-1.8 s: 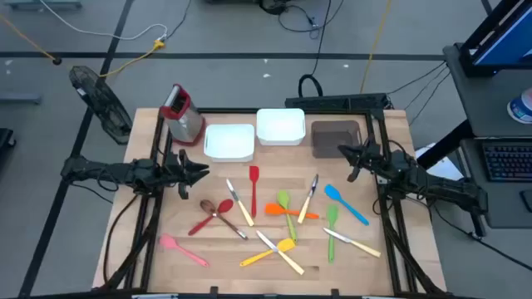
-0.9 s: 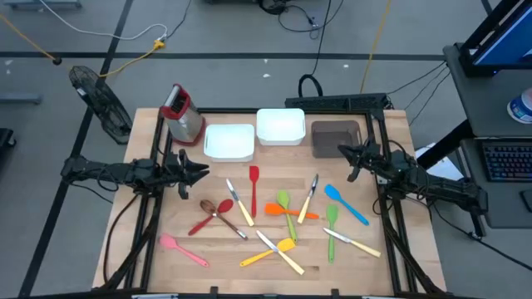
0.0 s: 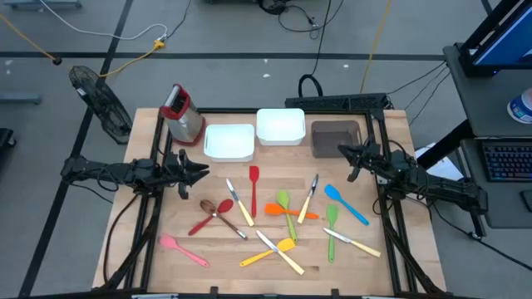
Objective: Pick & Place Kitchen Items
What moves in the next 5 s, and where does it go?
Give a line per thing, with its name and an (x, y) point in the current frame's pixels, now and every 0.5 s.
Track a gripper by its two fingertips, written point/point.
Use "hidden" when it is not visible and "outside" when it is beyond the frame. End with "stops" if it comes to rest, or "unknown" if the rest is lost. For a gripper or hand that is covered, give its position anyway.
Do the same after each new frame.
robot's left gripper: (209, 167)/(209, 171) (209, 167)/(209, 171) (209, 167)/(209, 171) (206, 157)/(208, 162) (203, 150)/(205, 155) stops
robot's right gripper: (337, 147)/(338, 146) (337, 147)/(338, 146) (337, 147)/(338, 146) (338, 145)/(338, 145) (337, 147)/(337, 147) (338, 144)/(338, 144) (336, 149)/(336, 149) (337, 152)/(337, 152) (330, 157)/(330, 156) (321, 172)/(321, 172) (316, 188)/(316, 188)

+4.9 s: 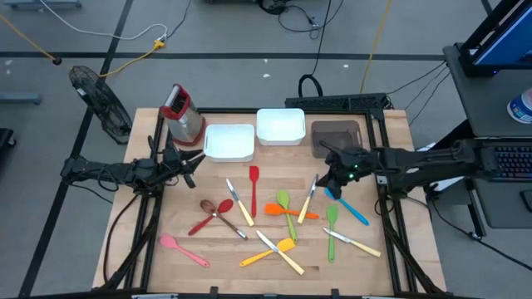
robot's right gripper: (315, 185)/(315, 185) (320, 192)/(320, 191) (312, 202)/(312, 202) (312, 195)/(312, 195) (314, 200)/(315, 200) (313, 200)/(319, 199) (309, 197)/(320, 196) (306, 197)/(316, 197) (304, 197)/(314, 198) (302, 199)/(312, 201) (302, 200)/(311, 202)

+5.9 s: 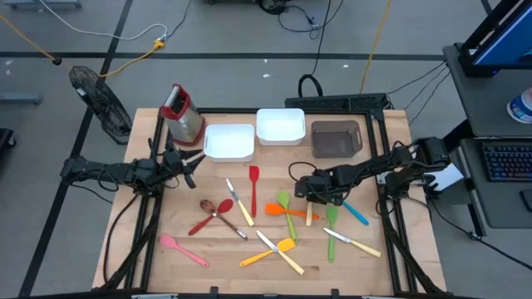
cream-handled knife: (310, 200) (306, 196) (302, 192) (285, 186) (278, 174) (278, 174) (277, 176) (280, 178) (291, 171) (307, 159) (324, 149)
robot's right gripper: (311, 199)/(312, 199) (307, 198)/(309, 199) (298, 193)/(299, 193) (278, 186)/(279, 185) (276, 174)/(275, 174) (276, 176)/(275, 175) (276, 176)/(275, 175) (275, 180)/(276, 180) (282, 171)/(283, 172) (308, 159)/(308, 159) (320, 149)/(321, 149)

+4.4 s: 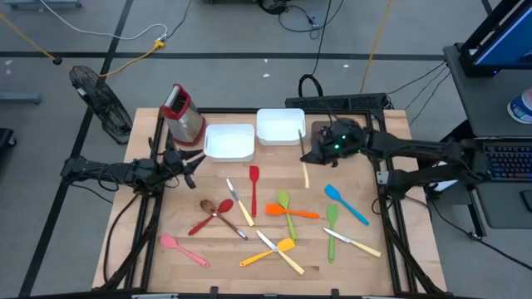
cream-handled knife: (303, 160) (322, 153) (332, 131) (349, 128) (354, 125) (354, 127) (349, 129) (344, 129) (343, 129) stops
robot's right gripper: (302, 160)/(302, 160) (319, 151)/(320, 151) (330, 132)/(331, 131) (347, 128)/(348, 127) (354, 128)/(355, 127) (356, 131)/(356, 129) (354, 131)/(353, 129) (349, 131)/(349, 129) (343, 130)/(342, 127) (344, 128)/(342, 122) (336, 132)/(335, 127)

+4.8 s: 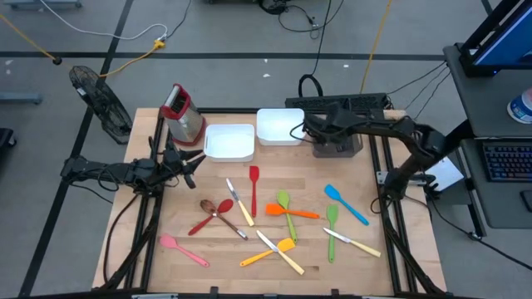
robot's right gripper: (341, 126)/(339, 120) (327, 145)/(327, 142) (315, 180)/(315, 180) (319, 202)/(319, 202) (331, 215)/(331, 215) (348, 226)/(348, 223) (356, 240)/(359, 229) (362, 251)/(367, 240) stops

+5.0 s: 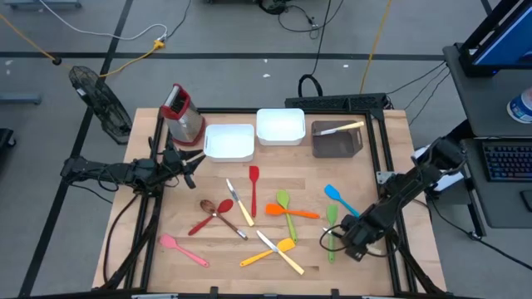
cream-handled knife: (352, 242) (353, 241) (355, 240) (353, 238) (348, 235) (337, 224) (326, 208) (314, 192) (312, 175) (323, 158) (334, 138)
robot's right gripper: (362, 248)/(368, 239) (366, 240)/(368, 238) (365, 241)/(367, 240) (360, 244)/(362, 242) (353, 244)/(355, 242) (334, 244)/(335, 243) (316, 229)/(317, 227) (309, 203)/(310, 201) (311, 182)/(312, 181) (324, 166)/(325, 164) (337, 147)/(338, 145)

